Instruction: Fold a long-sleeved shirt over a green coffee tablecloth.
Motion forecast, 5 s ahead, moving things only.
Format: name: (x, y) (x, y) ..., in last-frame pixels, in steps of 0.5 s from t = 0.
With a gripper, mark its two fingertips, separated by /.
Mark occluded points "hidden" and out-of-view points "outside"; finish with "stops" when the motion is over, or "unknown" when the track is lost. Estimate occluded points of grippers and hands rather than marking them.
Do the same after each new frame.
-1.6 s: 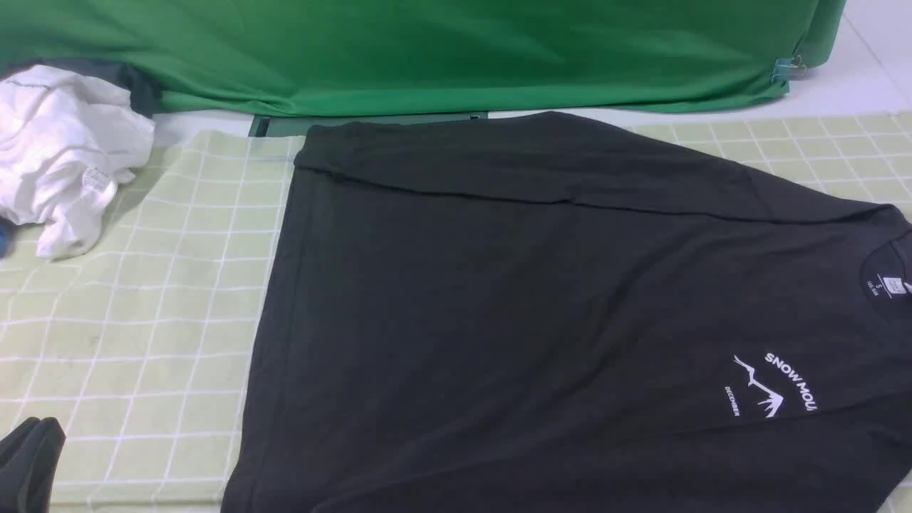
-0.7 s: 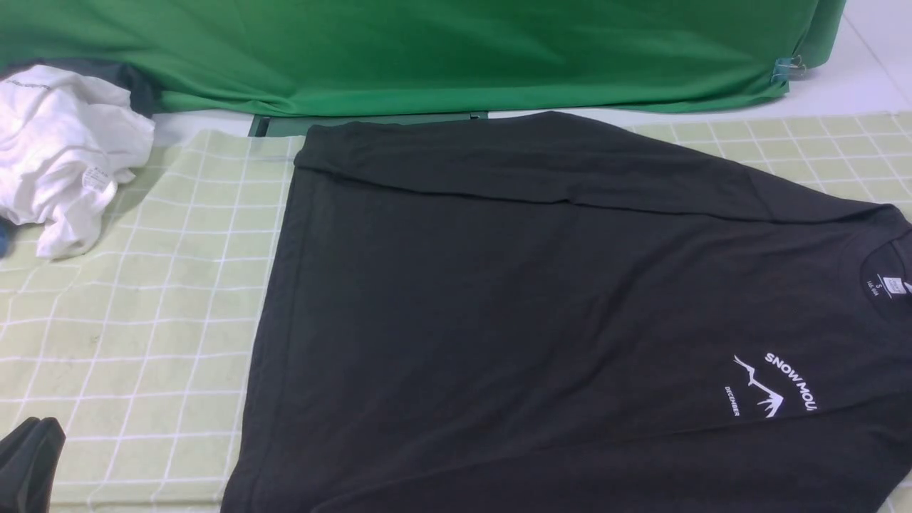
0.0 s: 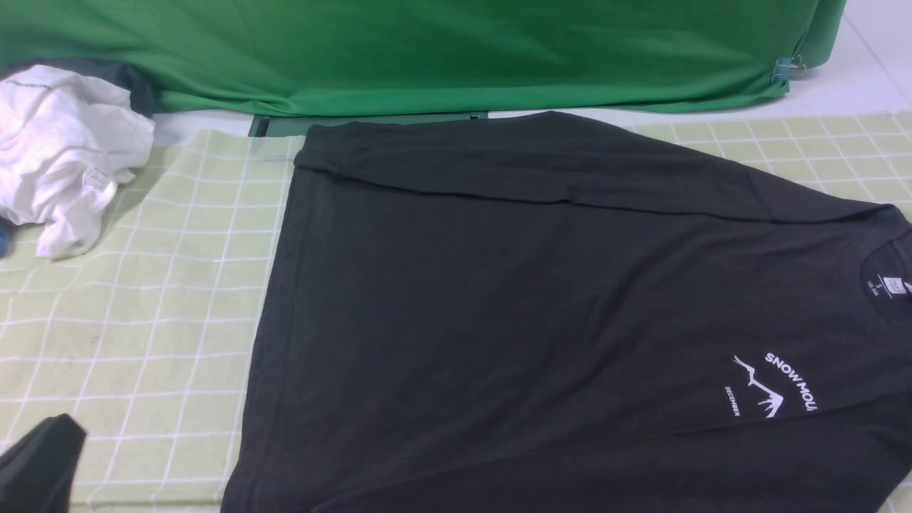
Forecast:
robot's left gripper: (57, 431)/(62, 431) (90, 418)/(90, 416) (76, 406)/(76, 403) (133, 387)/(137, 386) outside outside outside (291, 270)/(293, 269) (318, 267)/(327, 265) (295, 156)/(349, 148) (310, 150)/(329, 143)

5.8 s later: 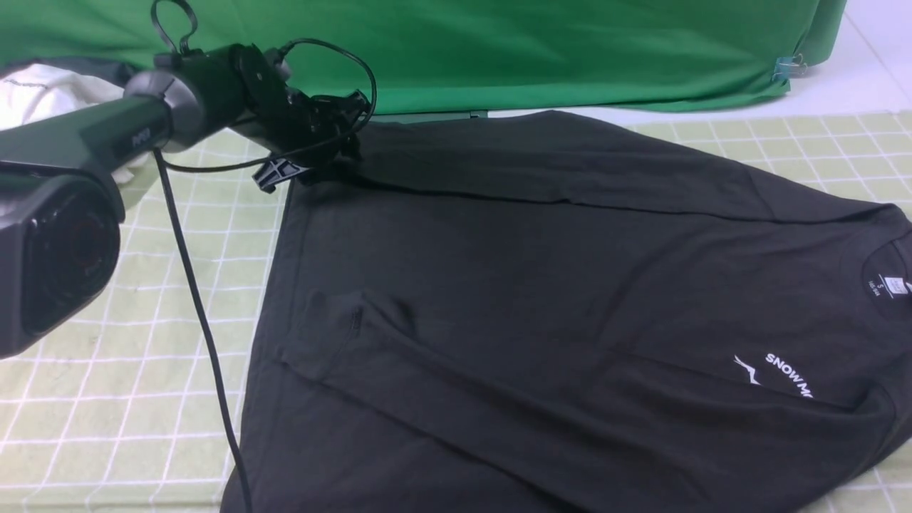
robot's left gripper: (340, 170)/(357, 156) (357, 151)/(359, 149) (355, 80)/(356, 79) (352, 247)/(354, 247) (334, 306)/(337, 306) (283, 219)/(328, 222) (226, 341)/(271, 345) outside outside outside outside
robot's right gripper: outside outside outside outside outside outside outside outside (909, 348)/outside (795, 426)/(842, 396) outside

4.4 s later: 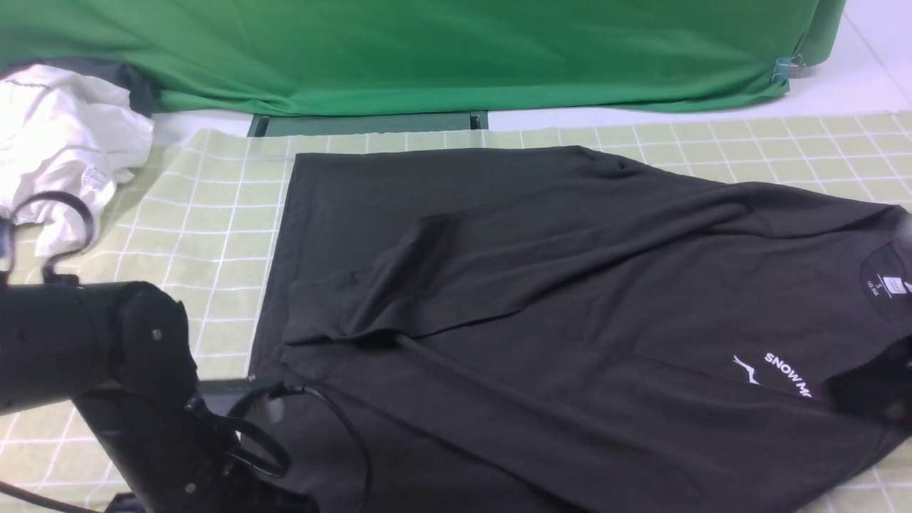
black long-sleeved shirt: (569, 339) (569, 339) (569, 339) (569, 339) (572, 355) (568, 340) (566, 311) (566, 280) (561, 266) (561, 259) (560, 251)
robot's left gripper: outside outside outside outside outside (214, 455)/(218, 456) (250, 294)/(253, 294) (262, 205)/(264, 204) (286, 175)/(289, 174) (285, 179)/(288, 178) (262, 149)/(304, 136)
robot's right gripper: (845, 387)/(899, 366) outside outside/(735, 486) (716, 510)/(716, 508) outside (739, 464)/(740, 462) (721, 269)/(722, 268) (678, 188)/(680, 187) (668, 169)/(669, 168) (650, 150)/(652, 149) (665, 110)/(704, 83)

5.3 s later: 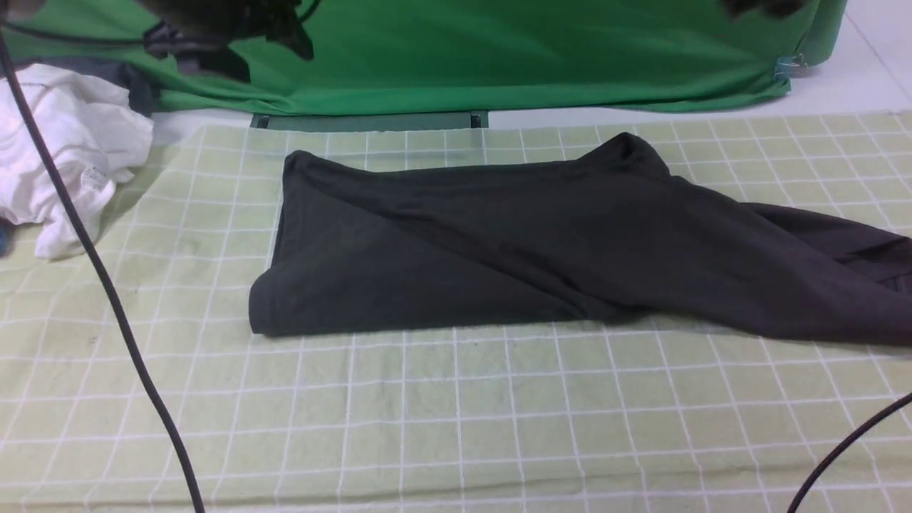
robot's left gripper: (252, 69)/(309, 49) (261, 67)/(302, 53) (253, 82)/(291, 71) (259, 100)/(295, 90) (265, 105)/(301, 94) (265, 105)/(301, 94) (257, 106)/(294, 97) stops
robot's right gripper: (771, 6)/outside outside outside (909, 316)/outside outside outside outside outside (911, 265)/outside (900, 268)/outside (900, 272)/(910, 272)

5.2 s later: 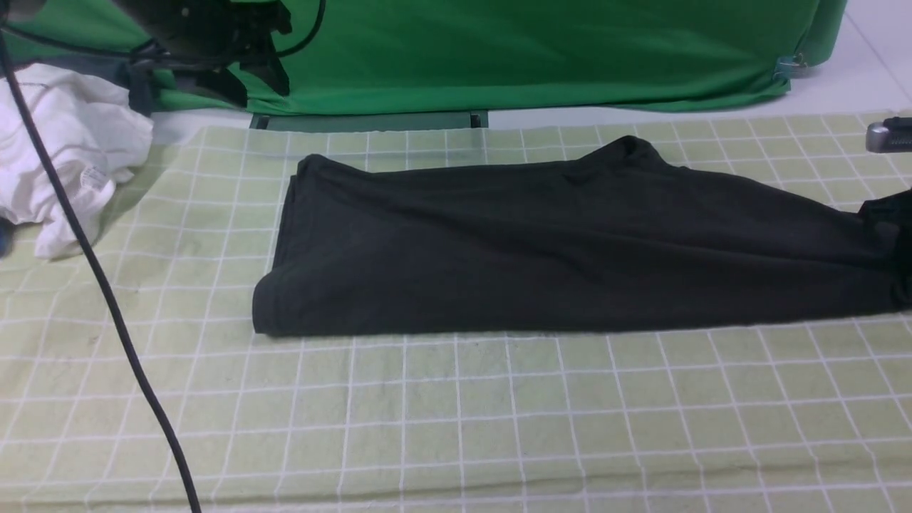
black long-sleeved shirt: (564, 248) (564, 248) (564, 248) (564, 248) (566, 251) (571, 278) (572, 336) (570, 363) (569, 360) (547, 353) (492, 359)
robot's left gripper: (248, 95)/(284, 85) (247, 261)/(276, 254) (248, 315)/(290, 303) (263, 343)/(299, 330) (288, 322)/(290, 322) (285, 359)/(287, 358) (266, 441)/(267, 440) (257, 471)/(263, 470) (241, 383)/(286, 377) (229, 164)/(281, 153) (210, 127)/(263, 119)
robot's right gripper: (905, 269)/(909, 268) (911, 256)/outside (911, 256)/outside (911, 256)/outside outside outside outside outside outside (812, 162)/(816, 163) (418, 211)/(422, 212)

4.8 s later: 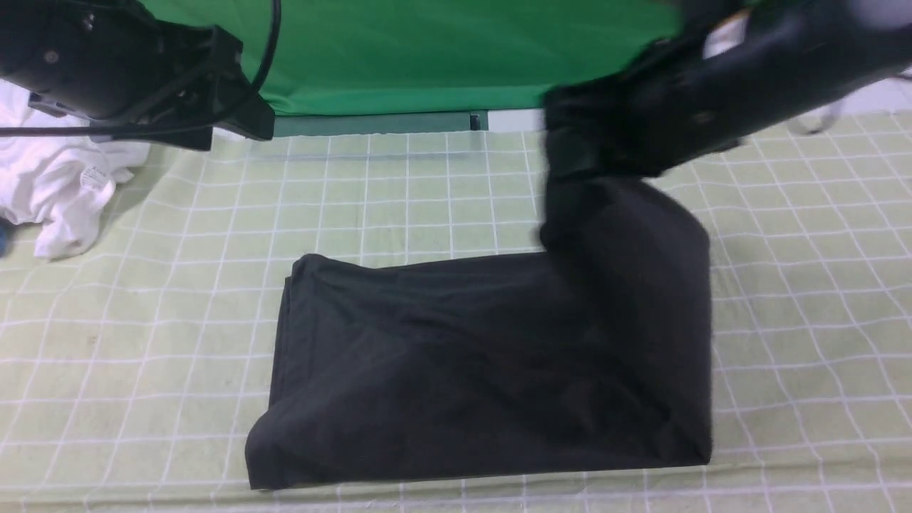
black long-sleeved shirt: (510, 353) (465, 368) stops
robot's left gripper: (211, 133)/(264, 125) (208, 126)/(262, 118) (203, 108)/(257, 103) (205, 113)/(254, 110) (214, 132)/(247, 132) (215, 132)/(246, 132) (213, 133)/(244, 133) (212, 122)/(243, 122) (205, 126)/(236, 125) (199, 142)/(231, 142) (192, 170)/(221, 171)
robot's right gripper: (564, 160)/(567, 161) (328, 299)/(334, 298) (303, 335)/(351, 324) (511, 242)/(512, 242) outside outside outside outside (897, 427)/outside outside outside

